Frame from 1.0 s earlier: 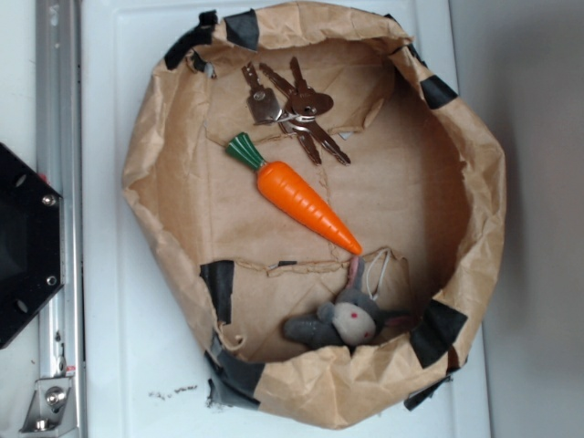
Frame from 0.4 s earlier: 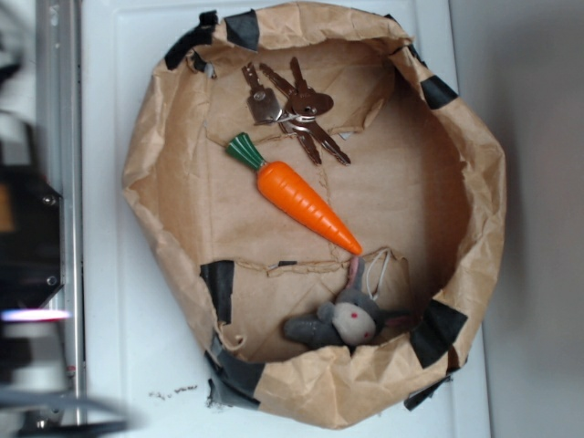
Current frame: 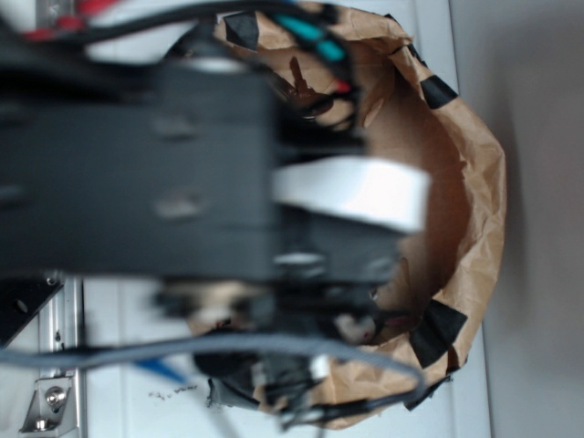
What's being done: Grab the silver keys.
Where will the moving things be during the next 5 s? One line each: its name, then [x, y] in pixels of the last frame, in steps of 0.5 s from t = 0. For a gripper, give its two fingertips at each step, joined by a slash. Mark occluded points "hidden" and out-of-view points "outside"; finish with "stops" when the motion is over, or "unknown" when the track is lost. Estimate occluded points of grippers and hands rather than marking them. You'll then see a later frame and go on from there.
black robot gripper: [283, 333]/[274, 128] [290, 282]/[259, 116] [260, 233]/[233, 100] [263, 230]/[236, 98] [276, 217]/[251, 89] [289, 203]/[266, 79] [294, 186]/[273, 71] [297, 167]/[278, 60] [296, 162]/[279, 69] [299, 146]/[285, 87] [298, 139]/[292, 109]

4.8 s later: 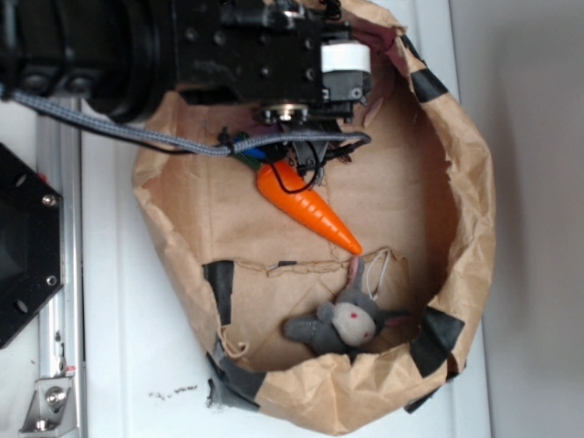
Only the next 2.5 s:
orange toy carrot: [294, 194] [285, 202] [277, 209] [270, 215] hidden hidden
black robot gripper: [294, 132]/[287, 102] [305, 149]/[299, 119] [315, 165]/[310, 137] [326, 181]/[322, 154] [338, 198]/[333, 171] [349, 214]/[344, 188]

